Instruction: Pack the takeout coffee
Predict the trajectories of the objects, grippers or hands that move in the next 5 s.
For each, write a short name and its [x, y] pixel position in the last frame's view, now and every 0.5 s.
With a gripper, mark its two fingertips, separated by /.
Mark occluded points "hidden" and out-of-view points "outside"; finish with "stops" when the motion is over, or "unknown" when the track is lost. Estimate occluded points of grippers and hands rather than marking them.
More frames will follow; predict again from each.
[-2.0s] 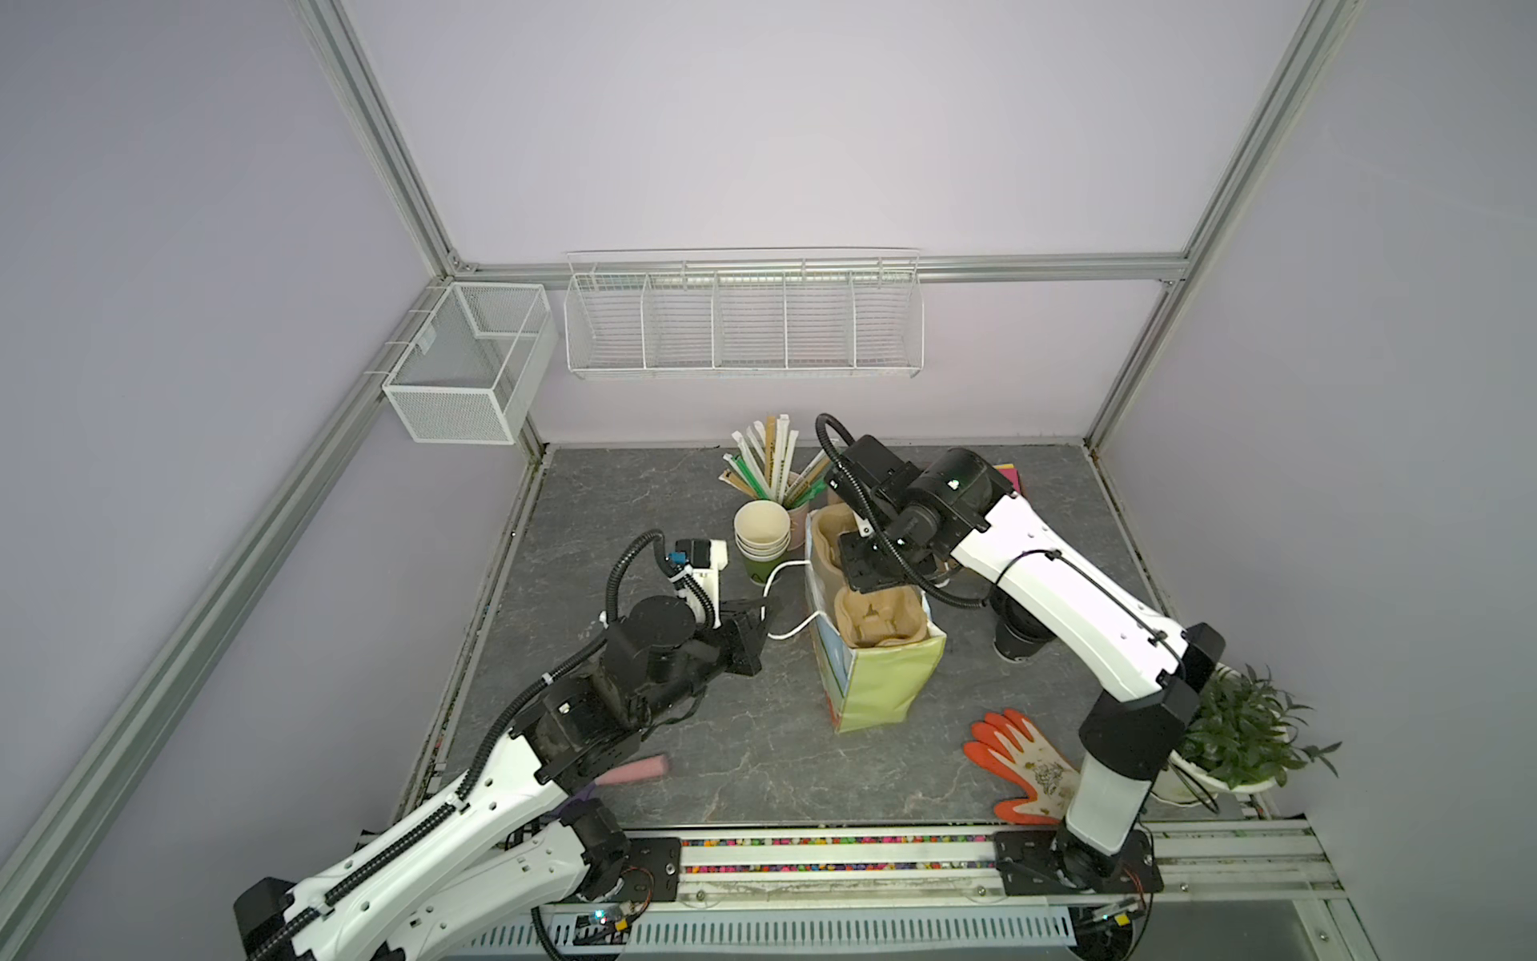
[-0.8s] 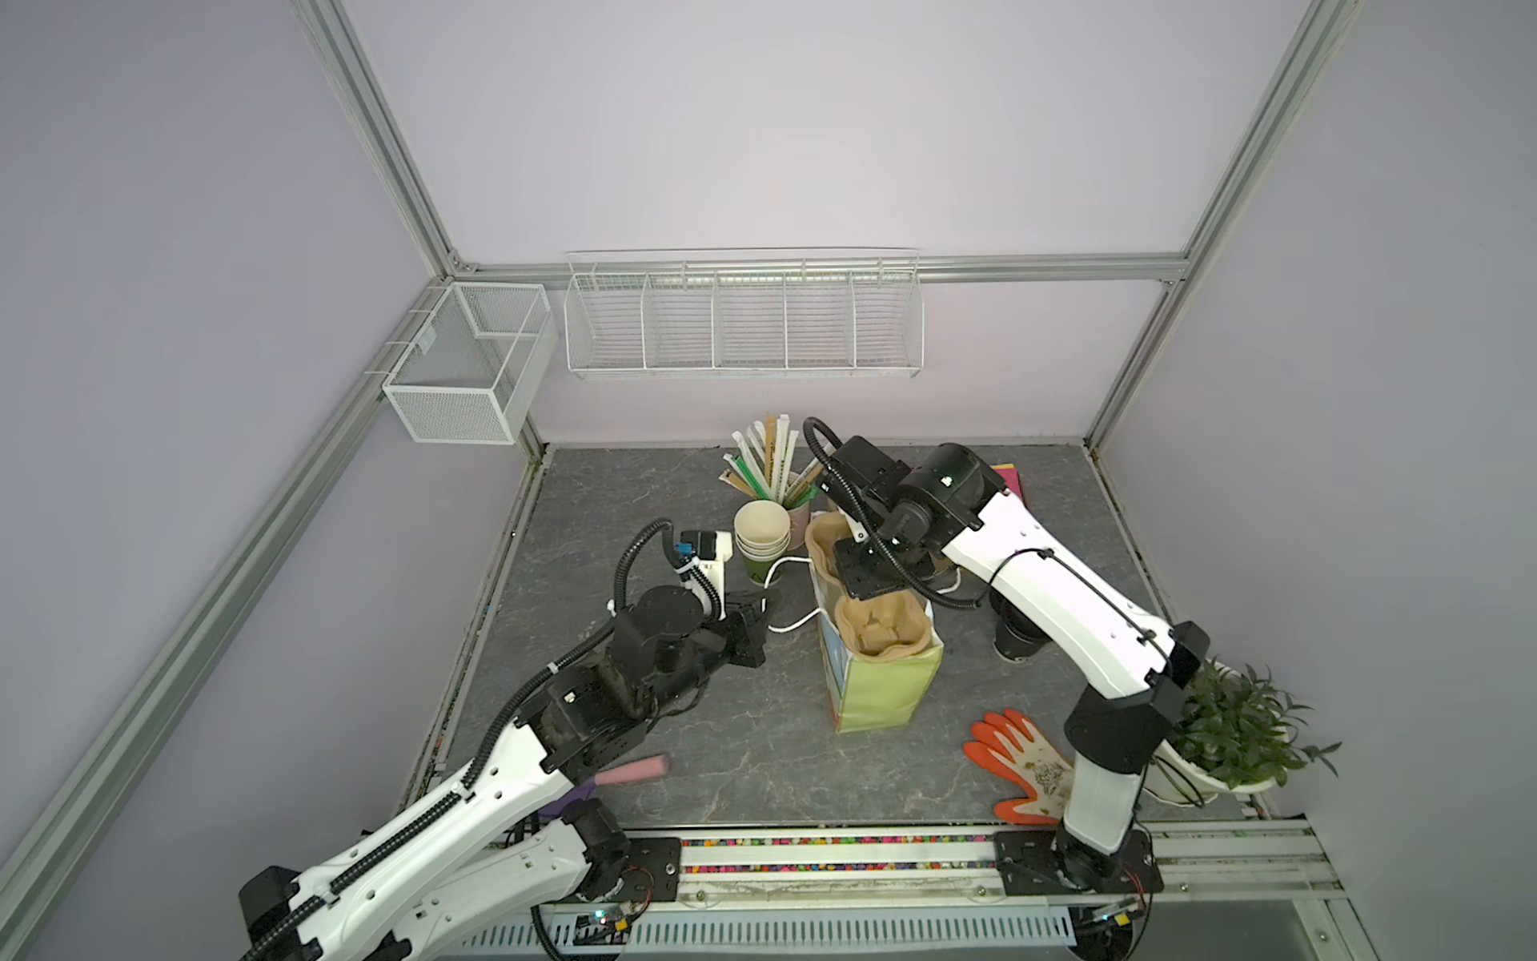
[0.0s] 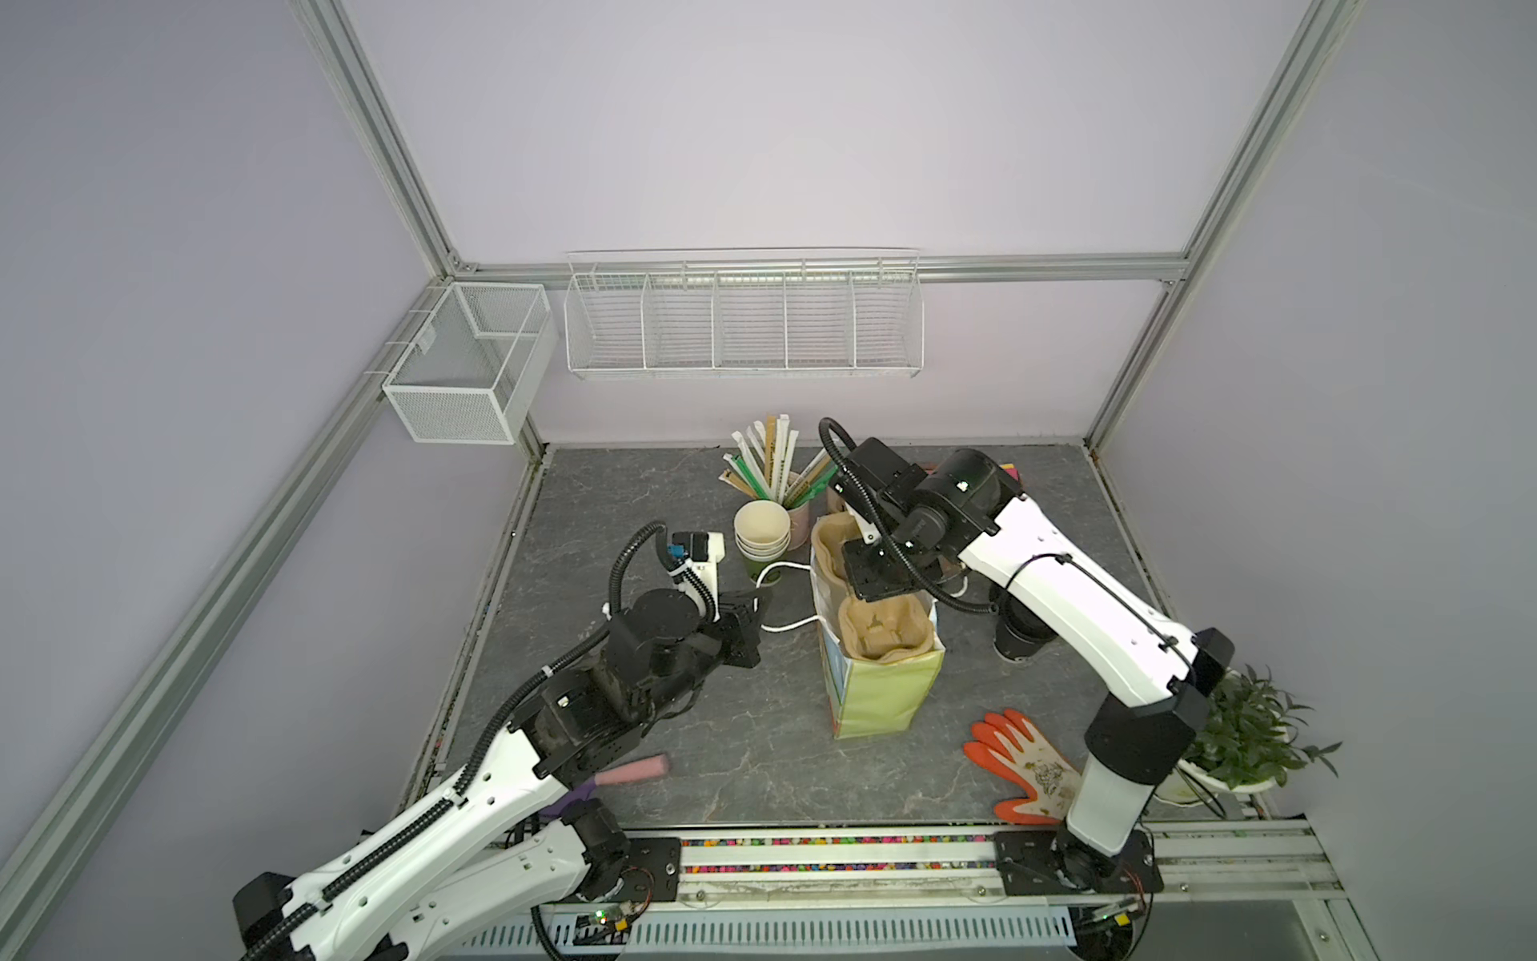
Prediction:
brown pulp cup carrier: [872, 593] [876, 593] [881, 593] [884, 591] [886, 584] [877, 584] [871, 576] [866, 568] [860, 560] [866, 569] [874, 577]
robot's right gripper: [861, 588]/[878, 584] [866, 589]/[884, 586] [876, 592]/[893, 590] [870, 588]/[887, 586] [872, 579]/[888, 578] [863, 581]/[879, 580] [866, 580]/[882, 578] [862, 564]/[878, 562] [844, 556]/[861, 555] [858, 582]/[874, 580] [868, 574]/[885, 572]

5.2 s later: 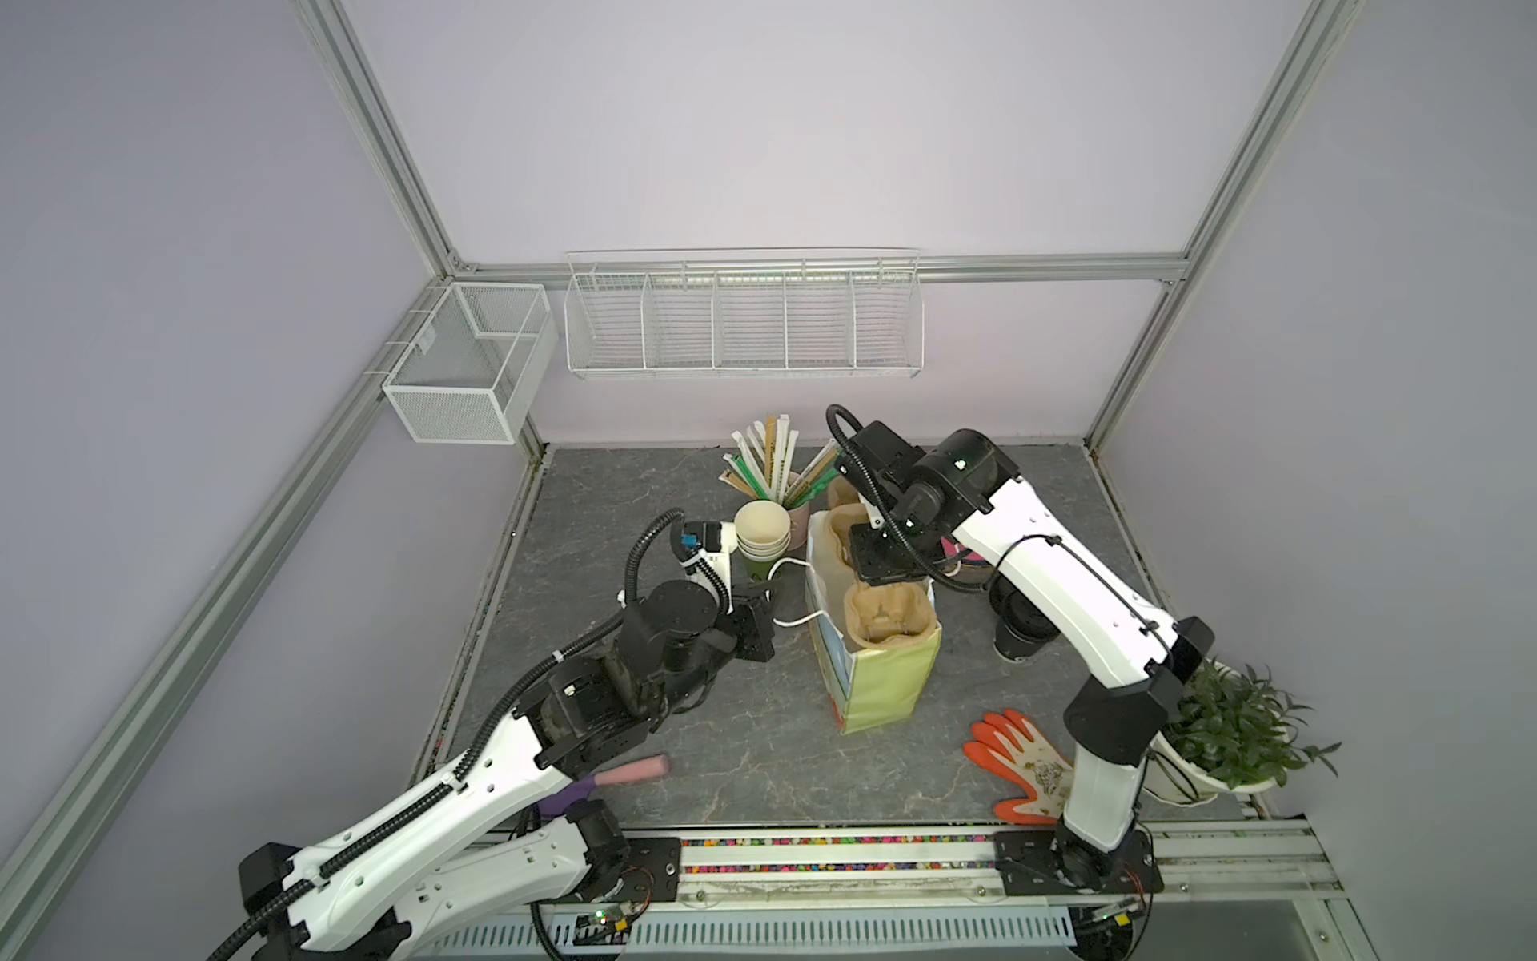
robot's right gripper: [869, 577]/[885, 575] [860, 555]/[877, 554] [851, 550]/[867, 548] [852, 567]/[868, 563] [858, 580]/[874, 575] [855, 583]/[872, 579] [855, 594]/[872, 590] [862, 604]/[880, 598] [866, 610]/[883, 605] [860, 595]/[887, 589] [857, 600]/[889, 591]

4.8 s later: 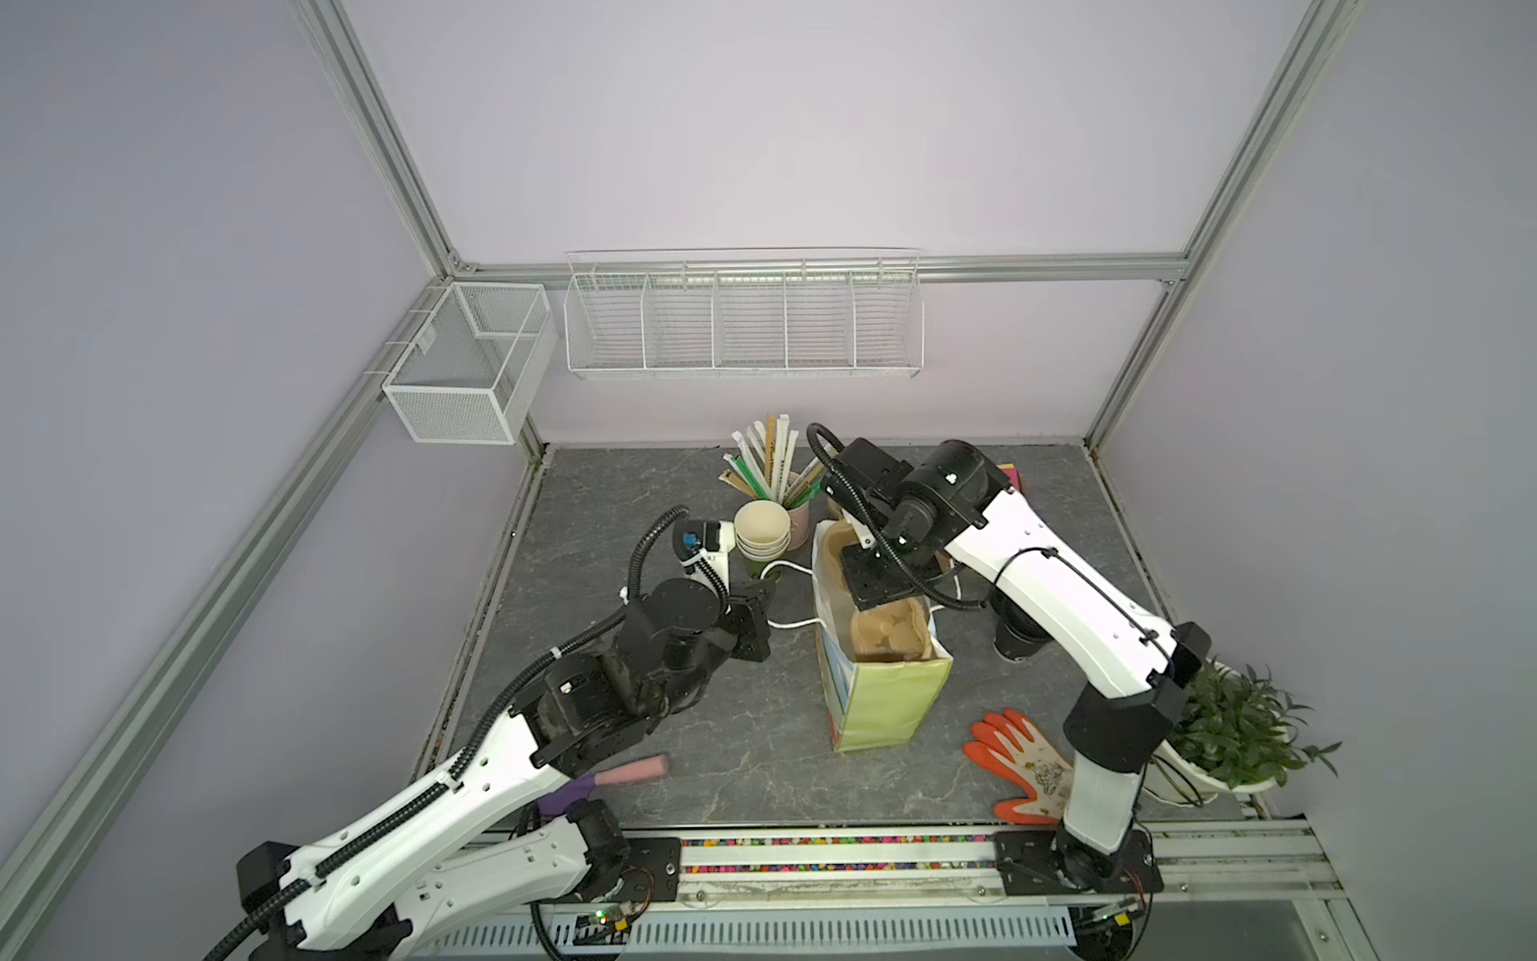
green and white paper bag: [879, 644] [878, 643] [877, 641] [876, 641] [875, 640] [875, 639] [876, 639] [879, 633] [873, 611] stops
brown pulp cup carrier: [877, 598] [873, 597] [869, 596] [866, 612] [862, 627] [860, 636] [860, 635] [862, 629] [862, 606] stops
robot's left gripper: [769, 585]/[772, 585] [769, 585]/[772, 585] [770, 585]/[772, 585] [769, 585]/[771, 585] [769, 585]/[771, 585] [770, 585]/[773, 585] [777, 582]/[779, 582] [782, 572]/[785, 572] [779, 548]/[782, 548] stops
robot's right gripper: [857, 599]/[889, 591] [856, 583]/[890, 575] [875, 574]/[902, 566] [885, 597]/[904, 591] [872, 535]/[905, 528] [909, 571]/[956, 556] [910, 588]/[938, 579] [904, 565]/[915, 562] [907, 528]/[909, 527] [898, 506]/[905, 504] [890, 512]/[934, 499]

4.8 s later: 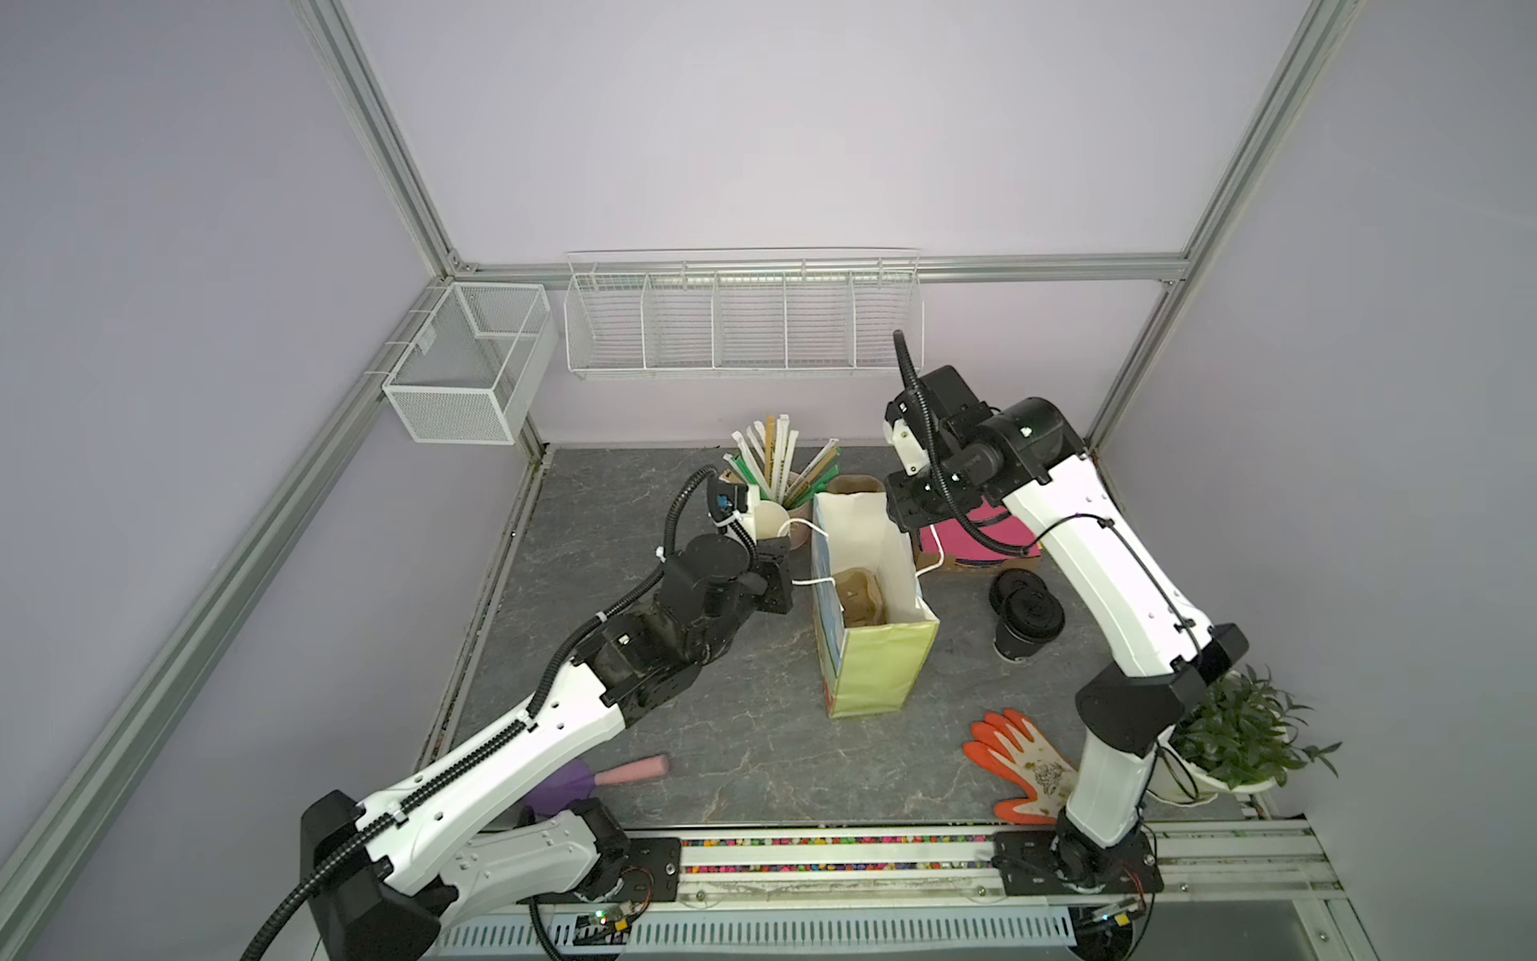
robot's left gripper: [785, 542]/[787, 542] [765, 542]/[790, 544] [764, 549]/[779, 550] [768, 569]/[770, 569] [766, 590]/[768, 590] [768, 569]/[770, 569] [756, 539]/[777, 540] [693, 513]/[764, 525] [632, 568]/[711, 575] [613, 577]/[693, 580] [620, 577]/[699, 581]
robot's right gripper: [890, 513]/[918, 505] [890, 501]/[952, 484] [918, 534]/[942, 529] [944, 561]/[946, 561] [921, 573]/[923, 573] [917, 538]/[937, 537] [908, 529]/[957, 523] [993, 495]/[1058, 495] [1019, 582]/[1083, 598] [1007, 592]/[1067, 609] [1005, 598]/[1061, 617]

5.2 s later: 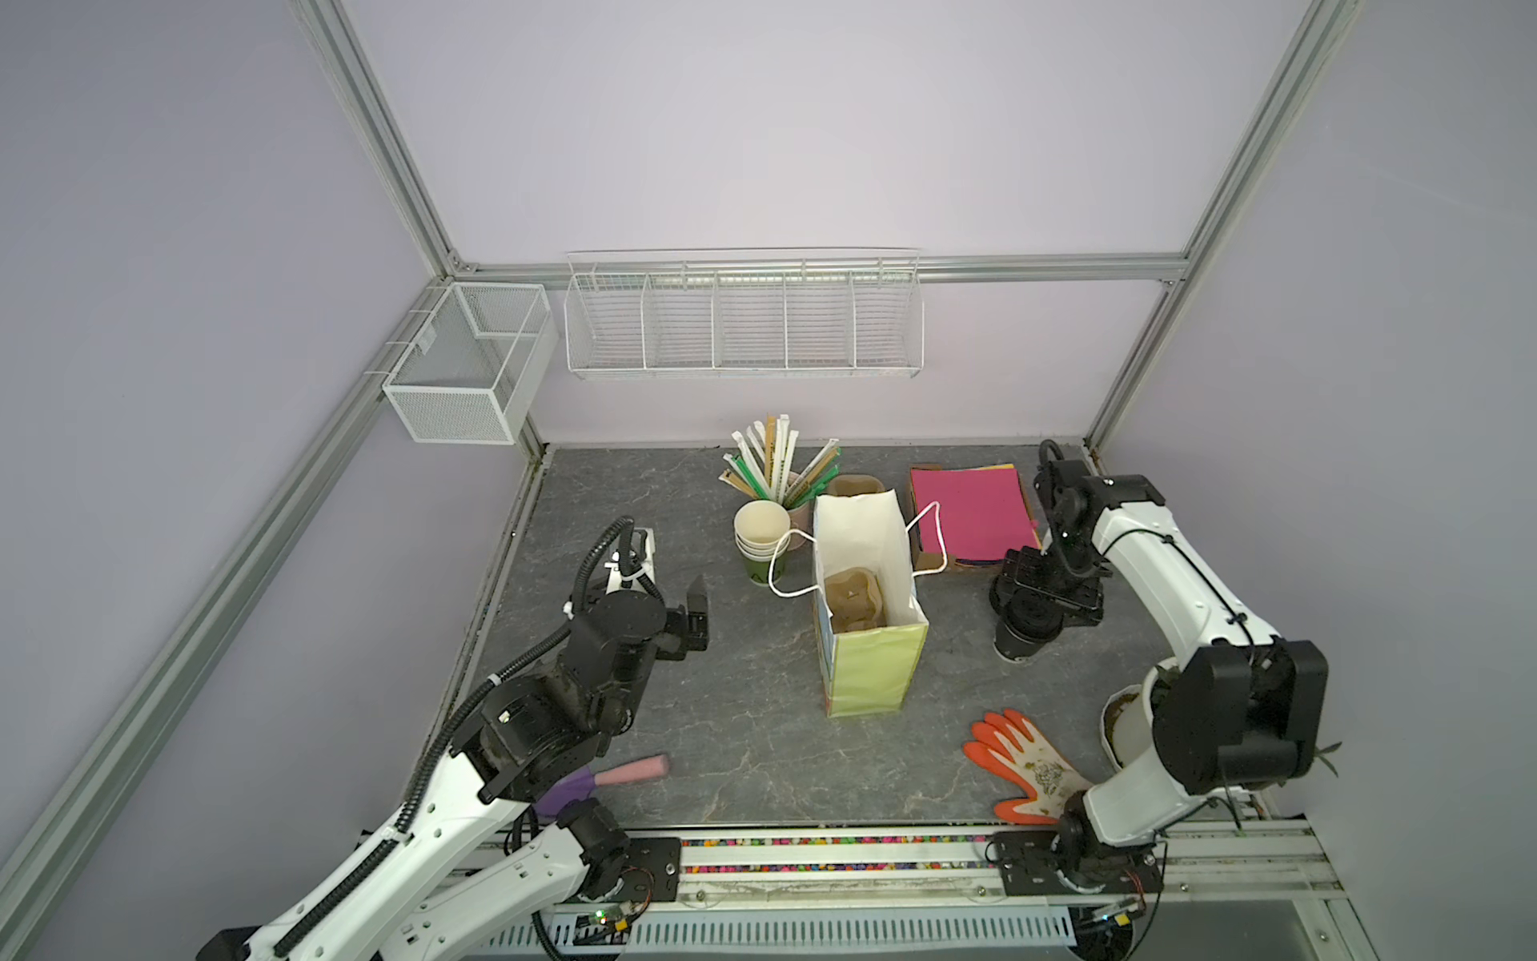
black lidded coffee cup: [1028, 625] [1028, 625] [1028, 625] [1028, 625] [1029, 622] [1029, 599] [1030, 547] [978, 519] [905, 533] [883, 557] [862, 579]
robot's right gripper: [1004, 602]/[1062, 622] [1000, 606]/[1065, 627] [1007, 606]/[1058, 623] [1009, 609]/[1058, 625] [1011, 612]/[1057, 626] [1021, 598]/[1069, 612] [1043, 544]/[1096, 553] [983, 533]/[1032, 529] [871, 557]/[923, 544] [840, 566]/[891, 553] [851, 585]/[901, 575]

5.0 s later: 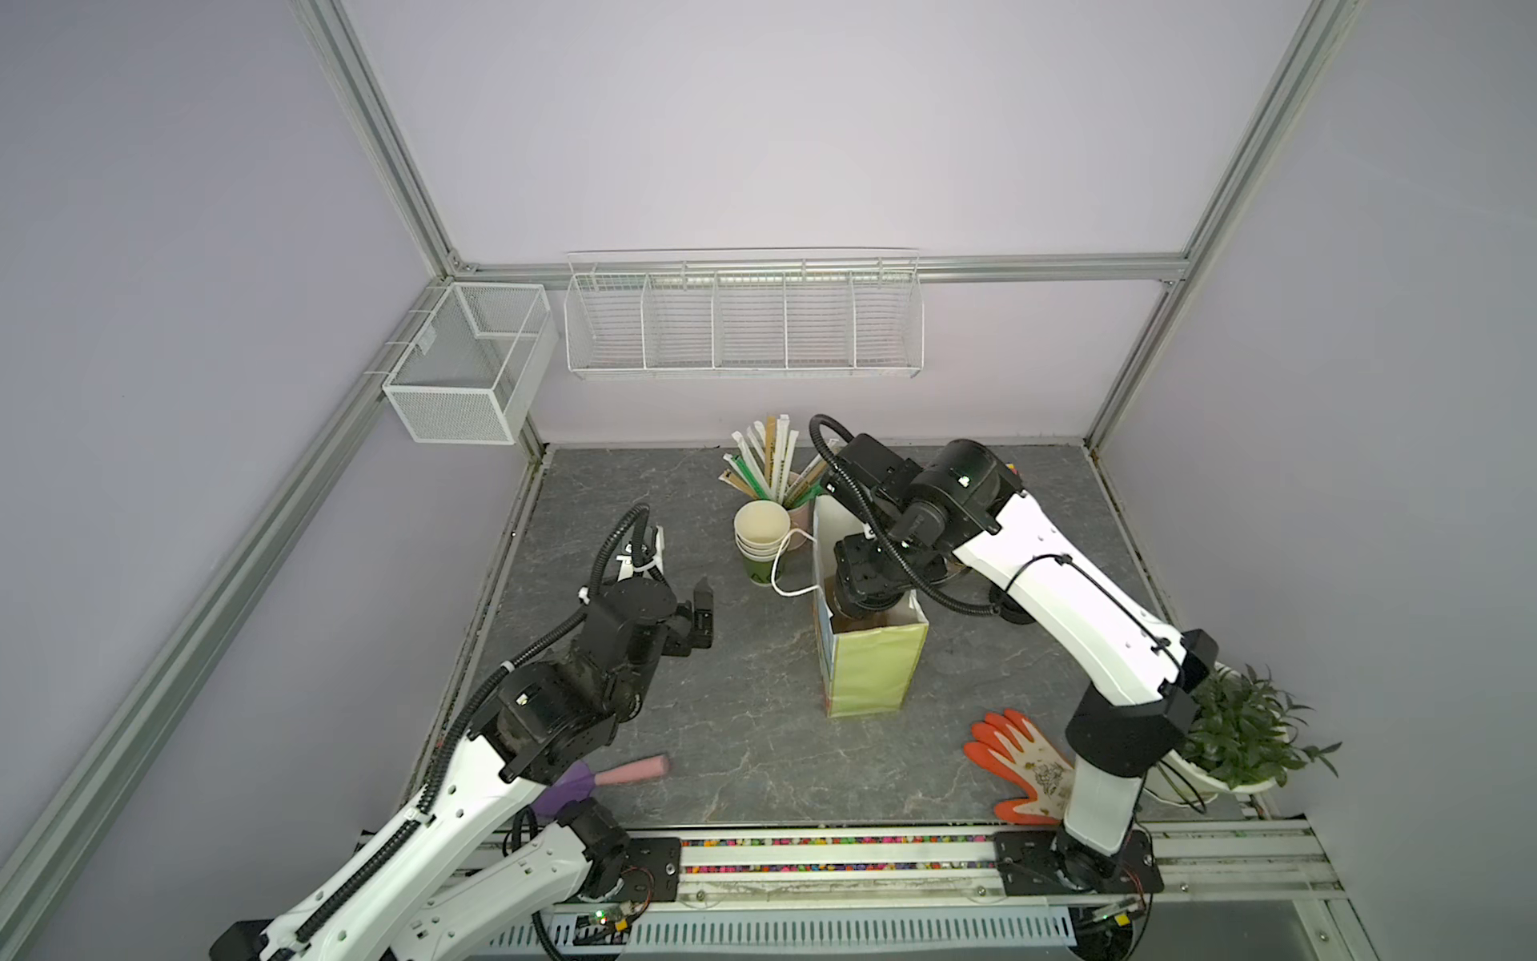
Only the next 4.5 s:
robot's right gripper: [850, 584]/[900, 574] [849, 600]/[898, 593] [848, 621]/[897, 614] [857, 651]/[905, 643] [857, 664]/[904, 655] [849, 644]/[896, 636] [861, 641]/[909, 634] [856, 640]/[903, 632] [857, 654]/[903, 645] [853, 658]/[898, 648]

